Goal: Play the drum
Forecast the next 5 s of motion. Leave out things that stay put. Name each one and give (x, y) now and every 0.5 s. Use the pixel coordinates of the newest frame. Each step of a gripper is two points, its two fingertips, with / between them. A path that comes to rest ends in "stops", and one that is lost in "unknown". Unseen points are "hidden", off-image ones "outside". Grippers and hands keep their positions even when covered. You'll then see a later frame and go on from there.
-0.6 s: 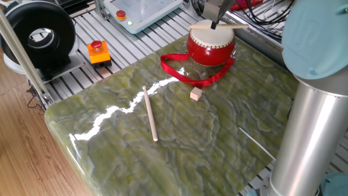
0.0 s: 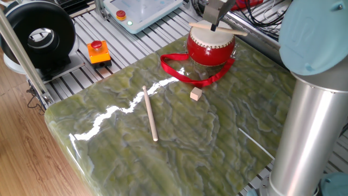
gripper: (213, 28)/(214, 27) (210, 27)/(211, 27) (212, 29)/(213, 28) (212, 30)/(213, 29) (215, 30)/(216, 29) (215, 29)/(216, 28) (215, 29)/(216, 28) (214, 27)/(215, 27) (210, 26)/(211, 25) (207, 27)/(210, 24) (204, 29)/(209, 24)

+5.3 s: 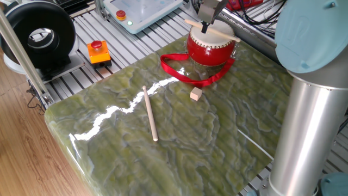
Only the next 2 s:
gripper: (203, 30)/(210, 22) (204, 28)/(214, 15) (191, 22)/(200, 14) (172, 30)/(182, 24) (175, 36)/(176, 35)

